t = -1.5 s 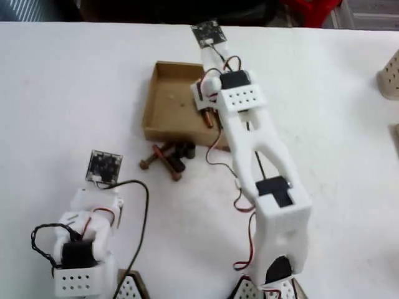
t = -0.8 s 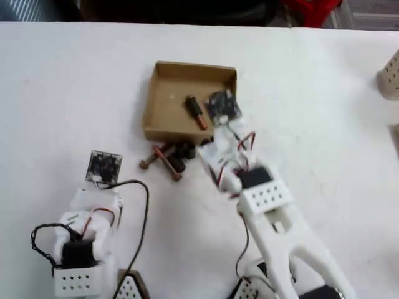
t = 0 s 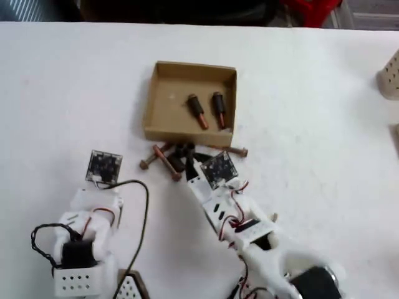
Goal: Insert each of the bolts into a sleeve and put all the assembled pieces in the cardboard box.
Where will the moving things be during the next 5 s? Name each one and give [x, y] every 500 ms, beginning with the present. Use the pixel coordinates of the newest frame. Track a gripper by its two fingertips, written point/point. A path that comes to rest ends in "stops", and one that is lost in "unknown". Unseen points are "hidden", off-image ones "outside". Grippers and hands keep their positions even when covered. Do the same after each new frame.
black sleeve: [190, 150] [190, 150] [190, 150] [190, 149] hidden hidden hidden hidden [237, 211] hidden hidden
black sleeve: [180, 149] [180, 149] [180, 149] [180, 149] [177, 145] stops
right gripper: [188, 154]/[196, 153] [186, 154]/[199, 149] [184, 154]/[201, 145] [182, 151]/[200, 143] [183, 147]/[198, 141] [185, 146]/[198, 141] [214, 174]/[226, 168] [222, 177]/[234, 171] [230, 180]/[244, 174] [238, 206]/[254, 198] [236, 215]/[251, 207]

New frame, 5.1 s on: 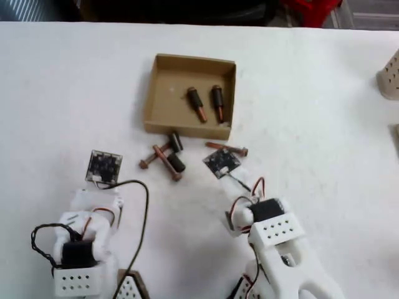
copper-coloured bolt: [167, 163] [167, 163] [167, 163] [167, 163] [167, 163] [167, 163] [167, 163] hidden hidden hidden [175, 158]
left gripper: [106, 201]/[113, 202] [105, 200]/[113, 202] [104, 200]/[112, 201] [105, 191]/[114, 192] [108, 169]/[121, 171] [142, 169]/[150, 181] [169, 169]/[172, 189] [169, 164]/[169, 187] [171, 160]/[170, 179] [173, 155]/[171, 172] [177, 154]/[176, 168]
right gripper: [236, 216]/[251, 207] [245, 209]/[259, 203] [255, 202]/[268, 198] [262, 198]/[274, 195] [264, 198]/[276, 195] stops

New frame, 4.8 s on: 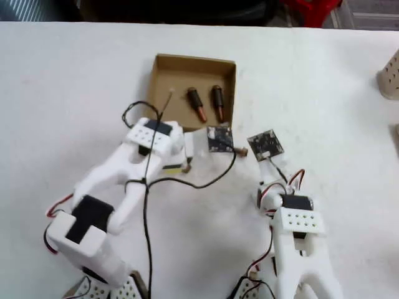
black sleeve: hidden hidden hidden hidden hidden hidden hidden hidden hidden [199, 146] [191, 140]
left gripper: [174, 153]/[171, 167] [183, 157]/[182, 170] [192, 162]/[193, 173] [194, 163]/[198, 173] [191, 161]/[196, 170] [199, 161]/[205, 170] [193, 165]/[199, 173] [168, 159]/[175, 165] [140, 150]/[149, 154] [112, 142]/[122, 143] [112, 142]/[122, 143]
right gripper: [267, 200]/[279, 197] [266, 200]/[278, 197] [266, 200]/[278, 197] [266, 200]/[277, 197] [266, 200]/[277, 197] [266, 200]/[277, 197] [266, 200]/[277, 197] [245, 185]/[257, 180] [218, 166]/[231, 160] [192, 148]/[205, 140] [184, 141]/[198, 134]

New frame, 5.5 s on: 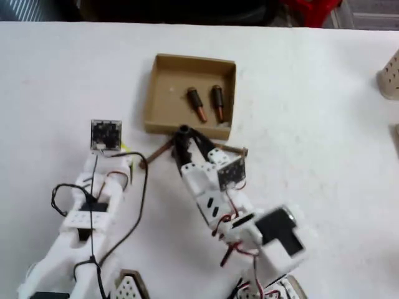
black sleeve: [183, 135] [185, 154] [183, 163] [183, 163] [183, 163] [183, 163] [183, 163] [183, 163] [183, 162] [184, 161] [185, 160]
copper-coloured bolt: hidden hidden hidden hidden [146, 117] [158, 127] [180, 126] [180, 130] [180, 133] [180, 138] [183, 142]
left gripper: [112, 142]/[122, 143] [112, 142]/[122, 143] [113, 133]/[123, 133] [127, 117]/[140, 118] [141, 113]/[155, 113] [152, 124]/[167, 123] [175, 122]/[189, 123] [175, 125]/[188, 127] [175, 129]/[188, 131] [175, 134]/[189, 136] [175, 140]/[191, 141]
right gripper: [176, 134]/[190, 129] [178, 154]/[191, 149] [176, 163]/[190, 156] [176, 163]/[190, 156] [176, 163]/[190, 156] [176, 163]/[190, 156] [176, 163]/[190, 158] [176, 163]/[190, 157] [177, 163]/[190, 156] [177, 161]/[191, 155] [179, 160]/[193, 153]

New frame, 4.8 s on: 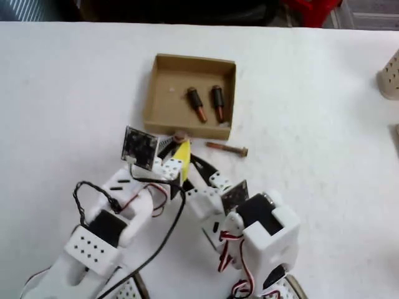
black sleeve: [184, 161] [188, 158] [191, 156] hidden [193, 154] [193, 154] [200, 143] [210, 127] [218, 114] hidden hidden
copper-coloured bolt: [181, 140] [186, 145] [192, 149] hidden [194, 151] [194, 150] [201, 140] [211, 123] [219, 110] [214, 109] [210, 107]
left gripper: [175, 136]/[189, 139] [174, 147]/[195, 145] [173, 157]/[202, 151] [171, 146]/[205, 141] [145, 131]/[164, 130] [104, 138]/[113, 137] [90, 156]/[100, 154] [93, 174]/[103, 173] [95, 188]/[106, 188] stops
right gripper: [177, 161]/[191, 154] [181, 158]/[195, 152] [185, 156]/[200, 149] [186, 155]/[201, 148] [186, 155]/[201, 148] [187, 154]/[202, 148] [193, 144]/[209, 138] [202, 127]/[218, 123] [209, 113]/[225, 111] [206, 110]/[221, 107] [202, 106]/[216, 102]

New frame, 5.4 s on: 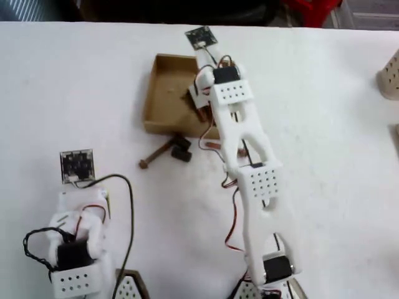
black sleeve: [181, 154] [181, 154] [181, 154] hidden hidden hidden hidden hidden hidden hidden [245, 164]
right gripper: [199, 103]/[213, 99] [198, 103]/[213, 98] [197, 104]/[214, 97] [188, 132]/[202, 121] [181, 157]/[191, 143] [179, 161]/[188, 146] [178, 160]/[186, 146] [177, 158]/[185, 146] [187, 161]/[195, 151] [215, 164]/[226, 158] [239, 166]/[251, 162]

